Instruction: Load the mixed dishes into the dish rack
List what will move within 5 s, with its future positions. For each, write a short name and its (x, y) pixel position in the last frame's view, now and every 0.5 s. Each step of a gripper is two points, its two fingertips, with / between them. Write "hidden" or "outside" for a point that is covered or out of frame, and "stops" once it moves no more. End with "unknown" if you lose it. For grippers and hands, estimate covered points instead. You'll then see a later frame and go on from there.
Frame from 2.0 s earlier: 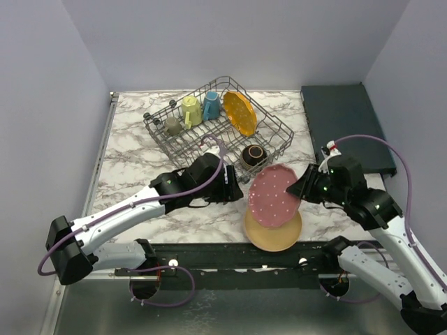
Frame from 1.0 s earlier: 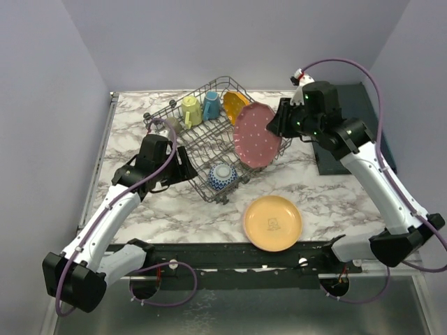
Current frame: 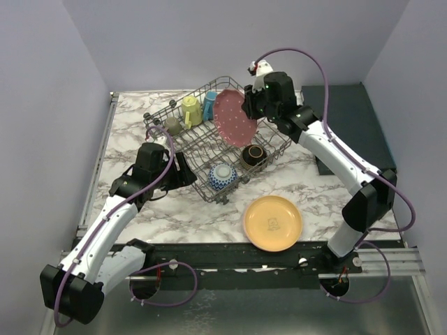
robot's right gripper: (242, 106)/(247, 104) (234, 107)/(238, 105) (232, 106)/(237, 103) (231, 106)/(236, 104) (232, 108)/(236, 105) (231, 109)/(235, 106) (231, 108)/(235, 106) (231, 111)/(235, 108) (232, 115)/(235, 112) (231, 113)/(235, 110) (232, 111)/(236, 108)

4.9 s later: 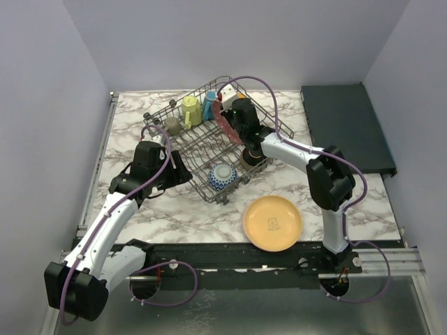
robot's right gripper: (232, 111)/(236, 109) (230, 110)/(236, 107) (227, 109)/(240, 103) (226, 110)/(242, 103) (224, 106)/(243, 99) (234, 105)/(259, 99) (266, 147)/(291, 145) (287, 182)/(311, 188) (290, 210)/(312, 217) (293, 223)/(308, 230) (291, 226)/(304, 232)

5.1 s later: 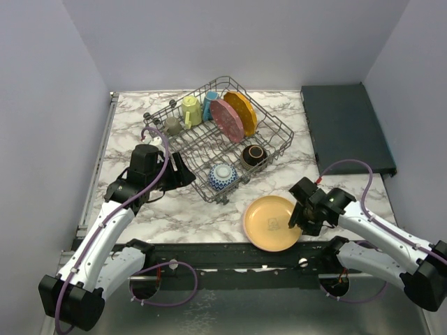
pale yellow plate: (272, 223) (272, 223) (267, 221) (266, 221) (266, 221) (266, 221) (267, 219) (260, 221) (258, 222) stops
robot's left gripper: (181, 180)/(195, 176) (181, 179)/(195, 176) (181, 179)/(195, 176) (181, 179)/(195, 176) (181, 179)/(195, 176) (181, 179)/(196, 176) (181, 179)/(196, 176) (188, 181)/(202, 179) (211, 204)/(224, 203) (216, 224)/(230, 222) (223, 226)/(237, 223)
robot's right gripper: (291, 226)/(303, 232) (293, 228)/(301, 231) (295, 229)/(296, 230) (293, 224)/(293, 224) (284, 217)/(298, 224) (283, 217)/(298, 223) (282, 217)/(295, 223) (278, 216)/(288, 220) (276, 215)/(286, 219) stops

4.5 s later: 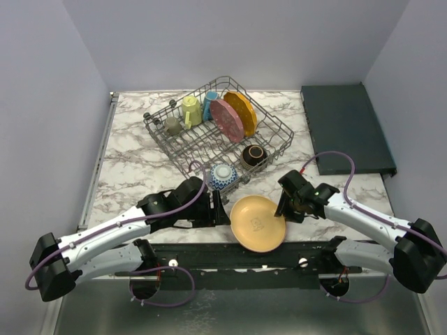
pale yellow plate: (258, 223) (257, 224) (257, 225) (257, 225) (257, 225) (256, 225) (257, 228) (259, 225) (259, 212) (256, 205) (256, 206)
robot's left gripper: (216, 224)/(230, 222) (223, 226)/(237, 223) (227, 228)/(238, 226) (229, 228)/(236, 226) (228, 228)/(236, 226) (229, 228)/(232, 227) (230, 227)/(230, 227) (232, 225)/(232, 225) (230, 213)/(231, 213) (226, 204)/(226, 204) (227, 206)/(227, 206)
robot's right gripper: (276, 215)/(286, 219) (275, 213)/(285, 217) (275, 214)/(284, 218) (274, 214)/(284, 218) (274, 214)/(284, 218) (274, 214)/(284, 218) (274, 213)/(286, 218) (275, 206)/(289, 212) (278, 202)/(291, 207) (274, 205)/(286, 208) (273, 202)/(279, 203)

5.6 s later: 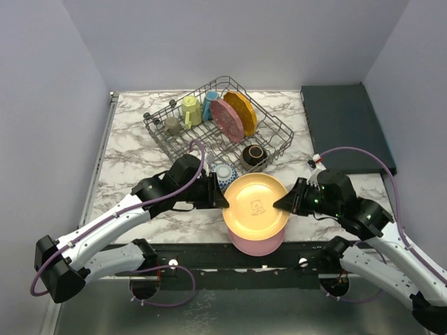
pale yellow plate: (256, 207) (255, 181) (254, 153) (232, 133) (225, 127) (215, 126) (211, 126) hidden hidden hidden hidden
robot's left gripper: (223, 205)/(229, 205) (206, 189)/(220, 189) (193, 186)/(209, 187) (191, 189)/(206, 190) (186, 188)/(202, 188) (184, 186)/(201, 187) (179, 180)/(196, 179) (178, 179)/(194, 177) stops
robot's right gripper: (276, 204)/(277, 204) (277, 182)/(279, 182) (276, 149)/(279, 149) (252, 127)/(255, 126) (240, 120)/(243, 119) (228, 119)/(230, 118) (218, 119)/(220, 118) (216, 117)/(217, 116) (219, 115)/(221, 114) (219, 123)/(221, 122) (219, 125)/(221, 124)

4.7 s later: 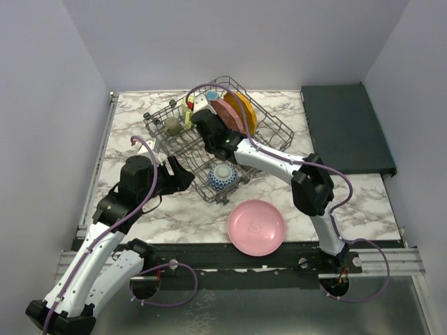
robot's right gripper: (219, 123)/(220, 122) (219, 127)/(221, 126) (217, 129)/(222, 126) (215, 134)/(227, 128) (208, 133)/(227, 125) (203, 126)/(225, 119) (222, 143)/(245, 138) (257, 183)/(280, 183) (275, 213)/(293, 216) (276, 225)/(290, 228) (278, 227)/(287, 230)

